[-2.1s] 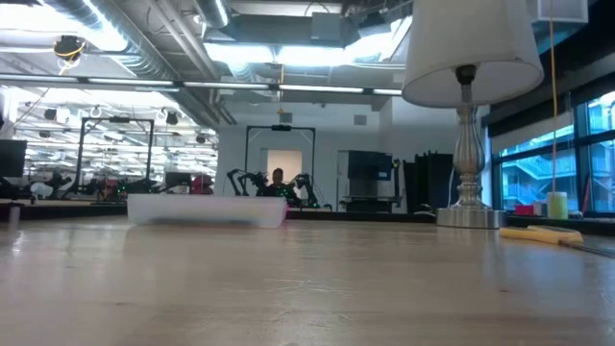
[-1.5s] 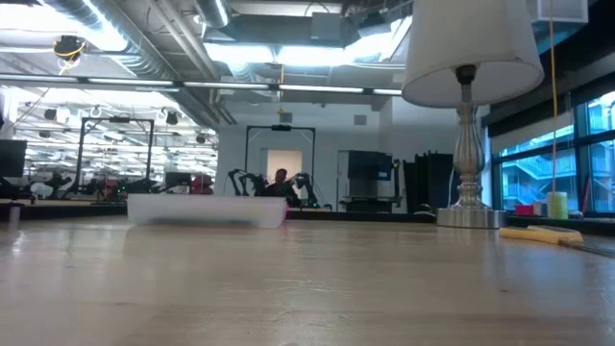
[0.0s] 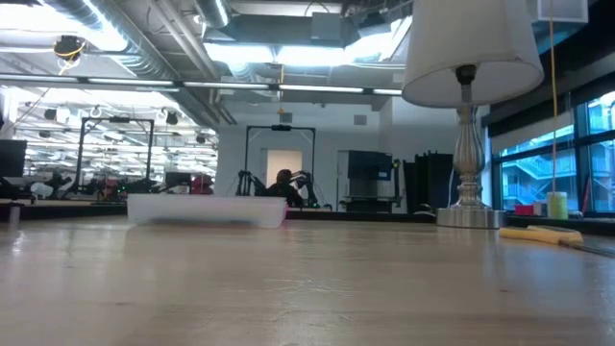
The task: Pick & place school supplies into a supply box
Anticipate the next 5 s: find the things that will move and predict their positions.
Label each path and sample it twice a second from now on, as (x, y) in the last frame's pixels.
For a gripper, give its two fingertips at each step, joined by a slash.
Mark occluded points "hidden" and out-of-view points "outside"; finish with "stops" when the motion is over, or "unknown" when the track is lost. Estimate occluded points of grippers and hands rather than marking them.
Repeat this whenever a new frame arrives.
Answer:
black pen: hidden (218, 159) (214, 199) hidden hidden hidden hidden hidden hidden hidden hidden
robot's left gripper: outside (276, 104)/(276, 104) (261, 191)/(261, 192) (244, 200)/(244, 201) (238, 203)/(238, 203) (238, 202)/(238, 203) (252, 167)/(253, 168) (293, 97)/(296, 94) (300, 85)/(302, 81) (299, 77)/(301, 73) (300, 77)/(301, 73)
robot's right gripper: outside outside outside outside outside outside outside/(469, 10) (547, 74)/(568, 80) (541, 174)/(571, 171) (526, 208)/(559, 207) (519, 227)/(553, 228)

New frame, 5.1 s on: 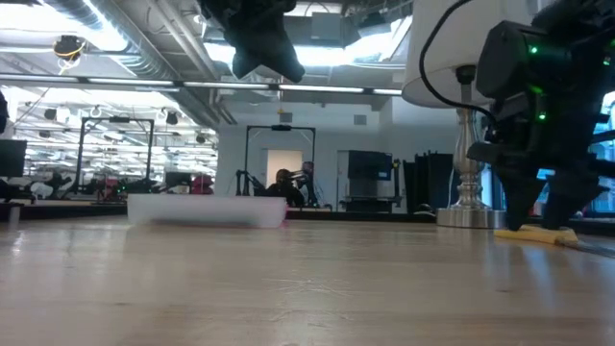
yellow-handled scissors: (552, 238) (554, 238) (555, 238) (534, 213) (480, 110) (452, 13) hidden hidden hidden hidden hidden
robot's left gripper: (300, 77)/(301, 73) (300, 77)/(301, 73) (303, 74)/(304, 70) (301, 64)/(303, 59) outside outside outside outside outside outside outside
robot's right gripper: (515, 232)/(549, 234) (518, 237)/(540, 239) (529, 248)/(545, 247) (521, 240)/(529, 239) (431, 124)/(435, 128) outside outside outside outside outside outside

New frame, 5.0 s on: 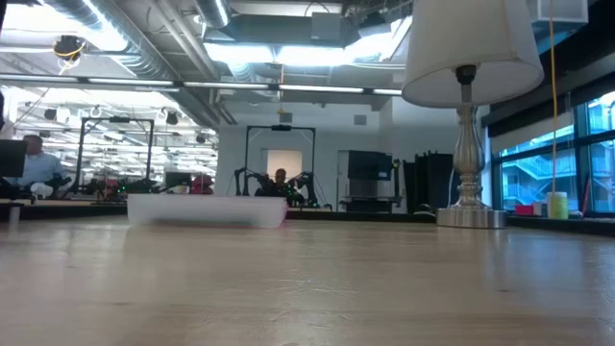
robot's left gripper: outside outside outside outside (232, 152)/(233, 153) (223, 191)/(223, 193) (221, 194)/(221, 198) (228, 149)/(229, 152) (209, 116)/(215, 114) (206, 118)/(214, 116) (209, 122)/(226, 114)
robot's right gripper: outside outside outside outside outside outside outside outside outside/(339, 9) (323, 27)/(338, 51) (332, 45)/(344, 66)

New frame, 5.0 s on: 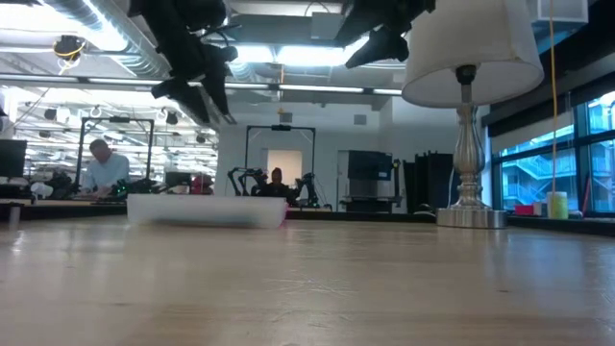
translucent supply box with pink lid: (208, 210) (208, 210) (208, 210) (208, 210) (208, 210) (208, 209) (211, 202) (213, 196) (219, 198) (243, 201) (275, 206)
robot's left gripper: (209, 122)/(226, 114) (192, 174)/(210, 172) (180, 194)/(196, 193) (185, 209)/(196, 209) (190, 208)/(195, 208) (192, 208)/(193, 208) (201, 194)/(201, 194) (205, 166)/(206, 166) (206, 171)/(206, 171) (217, 165)/(217, 165) (224, 154)/(224, 154)
robot's right gripper: (332, 45)/(344, 66) (337, 53)/(350, 73) (340, 55)/(352, 75) (341, 57)/(354, 76) (346, 61)/(357, 80) (347, 63)/(359, 81) (348, 64)/(359, 81) (348, 64)/(359, 81) (359, 71)/(369, 88) (354, 97)/(371, 114) (402, 103)/(411, 119)

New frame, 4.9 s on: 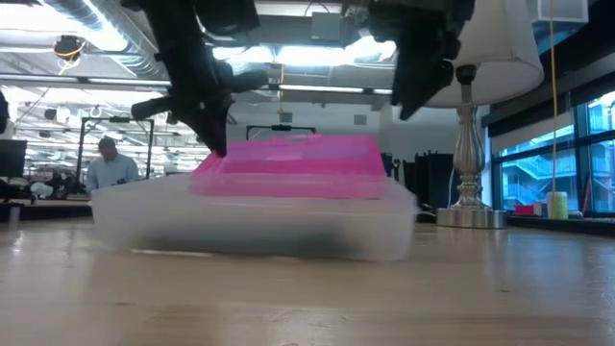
translucent supply box with pink lid: (261, 204) (302, 211) (322, 214) (334, 203) (326, 192) (316, 189) (313, 188) (312, 186) (319, 184) (268, 221) (249, 234)
robot's left gripper: (222, 156)/(222, 156) (224, 175)/(225, 174) (251, 161)/(251, 161) (260, 140)/(260, 140) (276, 111)/(277, 111) (277, 113)/(277, 113) (277, 112)/(278, 112) (279, 111)/(280, 111) (279, 105)/(290, 101) (308, 69)/(320, 63) (324, 57)/(335, 51)
robot's right gripper: (388, 106)/(399, 120) (425, 87)/(428, 105) (418, 104)/(419, 112) (415, 118)/(415, 118) (393, 112)/(393, 112) (382, 103)/(382, 103) (381, 101)/(381, 101) (381, 101)/(381, 101) (380, 91)/(380, 91) (364, 104)/(364, 104) (374, 120)/(374, 121)

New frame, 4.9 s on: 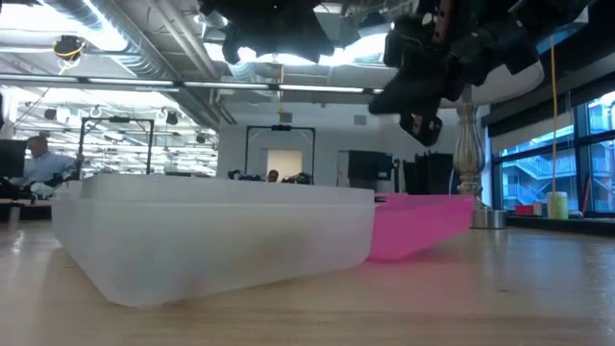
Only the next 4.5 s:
translucent supply box with pink lid: (249, 234) (249, 234) (272, 235) (296, 236) (317, 236) (330, 235) stops
robot's left gripper: (320, 55)/(331, 50) (253, 120)/(261, 116) (133, 195)/(140, 192) (121, 203)/(133, 197) (136, 210)/(153, 194) (131, 206)/(147, 198) (136, 210)/(155, 207) (193, 208)/(210, 203) (198, 207)/(216, 203) (206, 218)/(211, 217)
robot's right gripper: (368, 109)/(368, 109) (438, 96)/(438, 97) (499, 191)/(499, 192) (465, 235)/(465, 235) (432, 232)/(432, 232) (426, 208)/(426, 209) (410, 209)/(410, 209) (412, 210)/(413, 211) (411, 210)/(412, 211) (415, 226)/(416, 227)

